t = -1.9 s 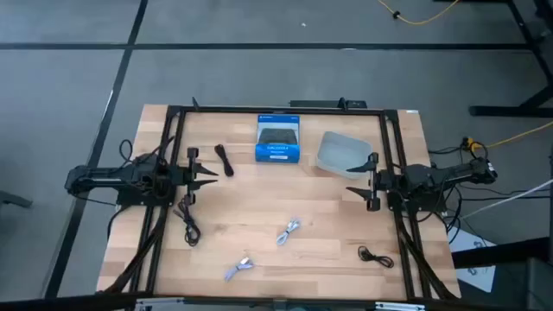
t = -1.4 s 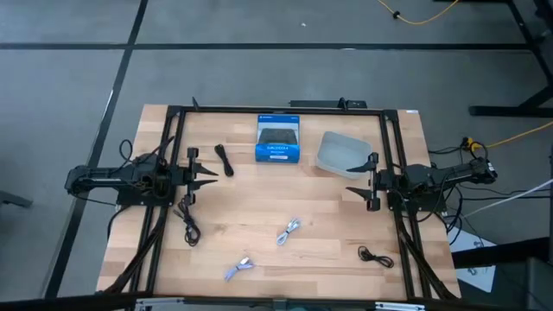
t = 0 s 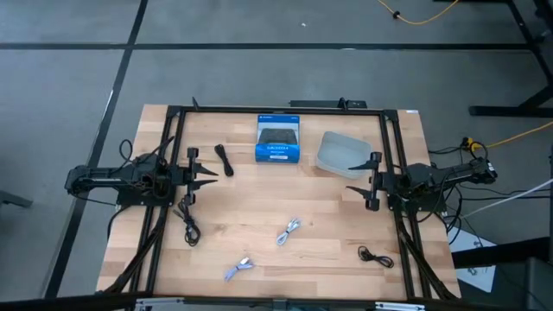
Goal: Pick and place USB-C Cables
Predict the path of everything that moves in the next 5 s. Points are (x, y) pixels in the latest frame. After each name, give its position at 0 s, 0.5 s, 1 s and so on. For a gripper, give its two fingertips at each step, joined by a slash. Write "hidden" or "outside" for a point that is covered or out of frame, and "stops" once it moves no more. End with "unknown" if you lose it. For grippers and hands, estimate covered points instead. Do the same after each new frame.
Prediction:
black coiled cable with grey plugs: (188, 223) (188, 223) (188, 223) (188, 223) (188, 223) (188, 223) (188, 223) (188, 223) (188, 223) (198, 217) (240, 193)
robot's left gripper: (218, 176)/(218, 180) (215, 176)/(215, 181) (215, 175)/(214, 180) (218, 176)/(217, 180) (218, 173)/(217, 178) (221, 169)/(220, 172) (226, 174)/(227, 177) (197, 207)/(198, 209) (178, 223)/(178, 223) (180, 227)/(180, 227) (237, 202)/(237, 202)
robot's right gripper: (347, 186)/(349, 169) (353, 195)/(349, 178) (358, 192)/(351, 177) (357, 182)/(353, 168) (376, 186)/(367, 172) (354, 187)/(350, 180) (346, 191)/(343, 183) (344, 193)/(341, 185) stops

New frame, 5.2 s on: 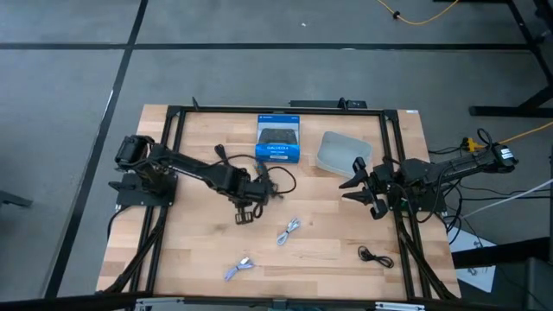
lavender bundled cable: (239, 269) (239, 269) (239, 269) (239, 269) (239, 269) (239, 270) (264, 220) (306, 148) (330, 139) (344, 159) (347, 163)
robot's left gripper: (248, 200)/(248, 200) (235, 231)/(235, 231) (237, 255)/(237, 255) (244, 267)/(244, 268) (240, 267)/(243, 273) (240, 265)/(242, 268) (256, 229)/(256, 229) (308, 127)/(308, 127) (346, 137)/(346, 137) (352, 142)/(352, 148) (332, 132)/(334, 138)
robot's right gripper: (342, 195)/(339, 188) (342, 196)/(339, 188) (340, 197)/(338, 190) (339, 200)/(337, 193) (339, 200)/(337, 193) (339, 200)/(337, 193) (340, 199)/(337, 192) (359, 213)/(353, 207) (365, 215)/(359, 209) stops

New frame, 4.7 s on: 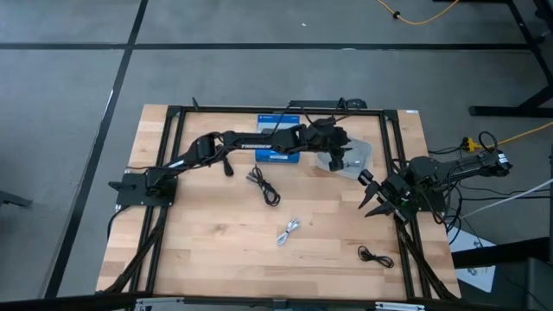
robot's left gripper: (351, 141)/(352, 147) (324, 130)/(327, 137) (325, 132)/(327, 138) (313, 138)/(315, 144) (316, 146)/(318, 152) (320, 154)/(322, 160) (302, 153)/(303, 160) (263, 161)/(264, 169) (227, 169)/(228, 176) (227, 166)/(230, 172) (223, 151)/(229, 153)
robot's right gripper: (365, 216)/(359, 209) (364, 216)/(358, 210) (363, 217)/(357, 210) (363, 217)/(357, 210) (363, 217)/(357, 210) (363, 217)/(357, 210) (364, 216)/(358, 210) (351, 201)/(347, 195) (350, 206)/(346, 201) stops

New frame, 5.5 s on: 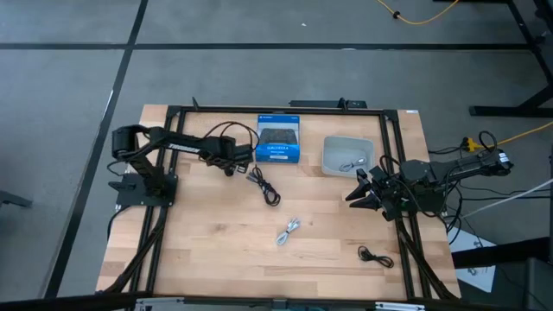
black tightly bundled cable: (224, 161) (224, 161) (224, 162) (224, 162) hidden (224, 162) (224, 162) (224, 162) (224, 162) (224, 162) (251, 149)
robot's left gripper: (225, 160)/(230, 161) (225, 164)/(229, 165) (239, 157)/(239, 157) (227, 149)/(227, 149) (215, 153)/(217, 155) (210, 153)/(217, 157) (213, 158)/(221, 162) (218, 161)/(226, 164) (217, 159)/(225, 161) (223, 165)/(231, 168) (228, 162)/(229, 163)

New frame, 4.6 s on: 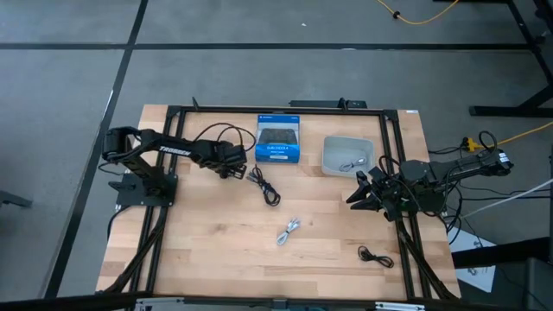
black tightly bundled cable: (224, 162) (258, 146) (299, 133) (348, 141) (353, 155) (342, 168) stops
robot's left gripper: (224, 166)/(232, 169) (233, 156)/(234, 157) (293, 132)/(294, 134) (338, 142)/(338, 143) (347, 151)/(347, 156) (347, 144)/(348, 149) (314, 175)/(314, 181) (264, 205)/(262, 211) (263, 204)/(261, 211) (246, 191)/(245, 198) (246, 190)/(245, 197)
robot's right gripper: (351, 208)/(347, 203) (351, 208)/(347, 203) (365, 213)/(359, 207) (402, 228)/(393, 223) (426, 237)/(417, 233) (426, 237)/(417, 233) (426, 237)/(416, 233) (418, 235)/(409, 231) (413, 235)/(404, 231) (411, 235)/(402, 230) (400, 230)/(391, 225)

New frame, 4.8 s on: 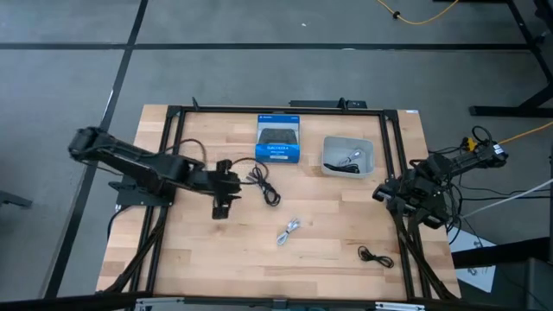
robot's left gripper: (242, 190)/(242, 196) (245, 185)/(245, 191) (237, 179)/(237, 186) (239, 188)/(238, 195) (239, 176)/(239, 182) (238, 166)/(239, 171) (238, 162)/(239, 167) (230, 156)/(231, 162) (227, 159)/(228, 165) (222, 167)/(222, 173) (220, 165)/(220, 171)
robot's right gripper: (407, 233)/(398, 228) (395, 228)/(386, 223) (364, 215)/(358, 208) (362, 213)/(356, 207) (361, 213)/(355, 207) (361, 213)/(355, 207) (361, 213)/(355, 207) (361, 213)/(356, 207) (365, 218)/(359, 212) (364, 217)/(358, 211) (353, 217)/(350, 211)

